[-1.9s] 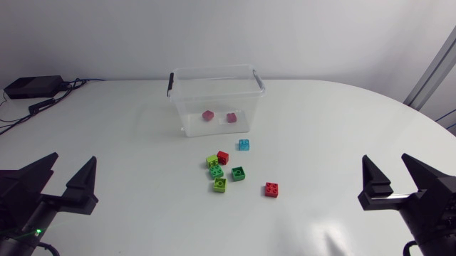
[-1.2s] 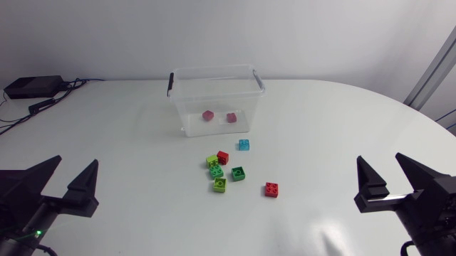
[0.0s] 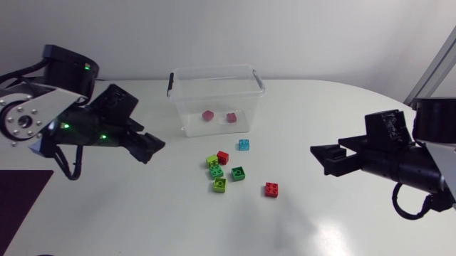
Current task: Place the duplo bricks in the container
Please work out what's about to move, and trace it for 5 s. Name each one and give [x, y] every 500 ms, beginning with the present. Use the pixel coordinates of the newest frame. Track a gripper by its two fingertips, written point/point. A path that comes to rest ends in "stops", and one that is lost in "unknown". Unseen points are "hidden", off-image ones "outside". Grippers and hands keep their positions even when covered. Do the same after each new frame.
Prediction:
lime green duplo brick: [212, 161] [212, 161] [212, 161] [212, 161] [212, 161] [212, 163] [205, 119] [204, 120] [202, 121] [200, 123] [196, 126]
red duplo brick: [271, 190] [271, 190] [271, 190] [271, 190] [271, 190] [271, 190] [271, 190] [272, 175] [273, 161] [268, 139] [258, 111]
robot's left gripper: [145, 135]/[166, 152] [182, 153]/[190, 176] [198, 152]/[205, 172] [206, 156]/[211, 169] [211, 163]/[214, 173] [211, 169]/[213, 174] [205, 125]/[207, 130] [199, 81]/[202, 86] [202, 80]/[207, 85] [190, 77]/[205, 91] [208, 124]/[219, 149]
robot's right gripper: [308, 150]/[338, 143] [298, 156]/[326, 147] [287, 169]/[309, 153] [282, 171]/[303, 154] [280, 174]/[301, 156] [275, 196]/[287, 172] [271, 205]/[278, 181] [271, 198]/[273, 189] [277, 184]/[280, 174] [267, 130]/[273, 122] [254, 100]/[261, 94]

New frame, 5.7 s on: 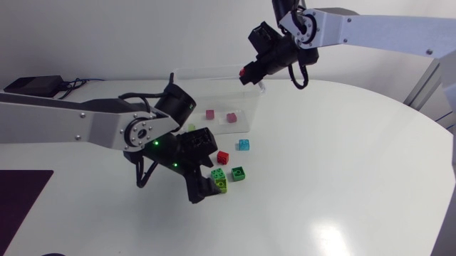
red duplo brick: [244, 73] [239, 120] [234, 127] [234, 127] [234, 127] [234, 127] [234, 127] [234, 127] [234, 127] [234, 127] hidden
lime green duplo brick: [220, 186] [220, 186] [220, 186] [220, 186] [220, 190] [220, 194] [203, 152] [192, 92] [193, 80] [201, 95] [211, 121]
robot's left gripper: [211, 171]/[218, 200] [221, 181]/[225, 212] [220, 185]/[222, 215] [220, 180]/[223, 207] [218, 186]/[219, 208] [219, 196]/[219, 205] [194, 156]/[196, 165] [189, 99]/[193, 107] [192, 79]/[198, 84] [189, 81]/[199, 89] [172, 45]/[193, 61]
robot's right gripper: [245, 80]/[252, 75] [244, 89]/[263, 76] [263, 122]/[284, 102] [265, 138]/[286, 116] [264, 147]/[283, 125] [259, 160]/[278, 138] [243, 173]/[264, 153] [235, 176]/[257, 158] [232, 176]/[254, 160] [234, 178]/[256, 164] [231, 178]/[250, 166]

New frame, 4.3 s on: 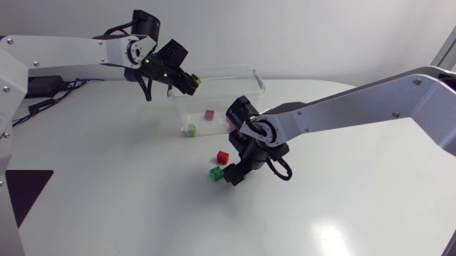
red duplo brick: [234, 127] hidden hidden hidden [234, 127] [234, 127] [234, 127] [234, 127] [225, 124] stops
lime green duplo brick: [195, 80] [209, 118] [213, 124] [213, 124] [213, 124] [213, 124] [213, 124] [213, 124] [211, 124] hidden hidden
dark green duplo brick: [238, 174] [239, 174] [238, 175] [256, 150] [263, 118] [258, 95] [255, 84] [249, 77] [243, 124] [237, 122] [237, 122]
robot's left gripper: [192, 85]/[198, 90] [183, 68]/[200, 81] [162, 52]/[184, 70] [174, 113]/[189, 139] [199, 158]/[209, 185] [212, 170]/[220, 196] [217, 169]/[225, 194] [218, 170]/[225, 192] [221, 175]/[224, 184] [223, 177]/[227, 191] [223, 176]/[226, 185]
robot's right gripper: [235, 180]/[256, 164] [231, 176]/[252, 163] [233, 178]/[243, 171] [250, 159]/[258, 155] [258, 119]/[268, 116] [251, 100]/[260, 98] [250, 83]/[259, 81] [244, 77]/[253, 75] [238, 80]/[261, 74] [253, 90]/[281, 81] [260, 111]/[287, 102]

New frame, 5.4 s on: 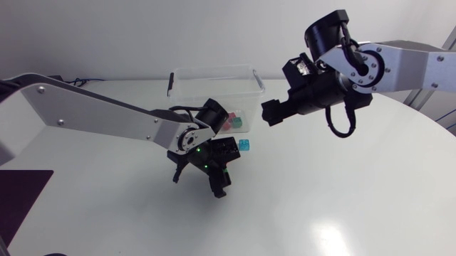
green duplo brick: [224, 175] [220, 171] [204, 175] [204, 175] [203, 170] [198, 157] [193, 144] [190, 85] [195, 78] [199, 101] [203, 129]
robot's left gripper: [221, 174]/[225, 191] [217, 169]/[222, 189] [205, 173]/[209, 195] [198, 162]/[204, 185] [195, 171]/[201, 193] [203, 172]/[206, 183] [193, 148]/[196, 156] [186, 81]/[191, 89] [198, 79]/[203, 85] [197, 77]/[209, 92] [188, 54]/[204, 75]
robot's right gripper: [262, 119]/[289, 109] [265, 123]/[292, 113] [265, 127]/[292, 116] [265, 127]/[291, 117] [269, 131]/[294, 121] [266, 147]/[290, 134] [252, 154]/[276, 141] [239, 154]/[264, 143] [235, 153]/[259, 143] [234, 151]/[257, 143] [235, 149]/[255, 143]

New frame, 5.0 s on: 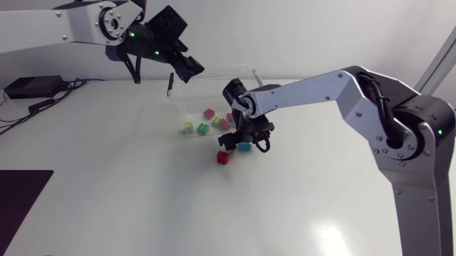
translucent blue duplo brick: [244, 145] [249, 146] [260, 131] [263, 100] [257, 86] [254, 79] [252, 75] [245, 94] [239, 126] stops
red duplo brick: [222, 157] [222, 157] [222, 157] [222, 157] [222, 157] [222, 157] [222, 158] [218, 155] [210, 121] [205, 83] [202, 87]
red duplo brick: [232, 117] [232, 117] [232, 117] [232, 117] [232, 117] [232, 117] [232, 117] [227, 116] [219, 114] stops
robot's left gripper: [188, 54]/[204, 75] [174, 69]/[192, 93] [193, 119]/[201, 149] [214, 144]/[218, 172] [223, 145]/[222, 172] [226, 148]/[220, 172] [224, 160]/[219, 176] [219, 166]/[217, 172] [210, 122]/[208, 129] [207, 72]/[208, 78] [197, 72]/[205, 88]
robot's right gripper: [235, 149]/[255, 143] [241, 147]/[250, 145] [259, 126]/[269, 124] [257, 88]/[267, 87] [252, 84]/[262, 84] [250, 76]/[259, 75] [247, 74]/[256, 74] [238, 75]/[256, 74] [241, 63]/[268, 62] [258, 100]/[288, 95] [284, 121]/[315, 113]

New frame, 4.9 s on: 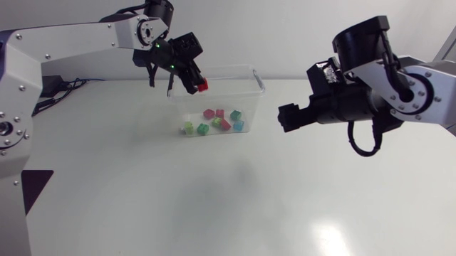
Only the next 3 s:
red duplo brick: [202, 85] [203, 96] [205, 107] [206, 119] stops
robot's left gripper: [200, 76]/[205, 87] [178, 72]/[194, 91] [114, 48]/[146, 66] [72, 64]/[115, 82] [41, 83]/[92, 94] [41, 110]/[91, 119] [52, 145]/[95, 150]
robot's right gripper: [278, 120]/[308, 112] [310, 120]/[347, 111] [342, 120]/[385, 111] [383, 122]/[437, 115] [397, 134]/[453, 129] [394, 145]/[450, 141] [369, 154]/[414, 152]

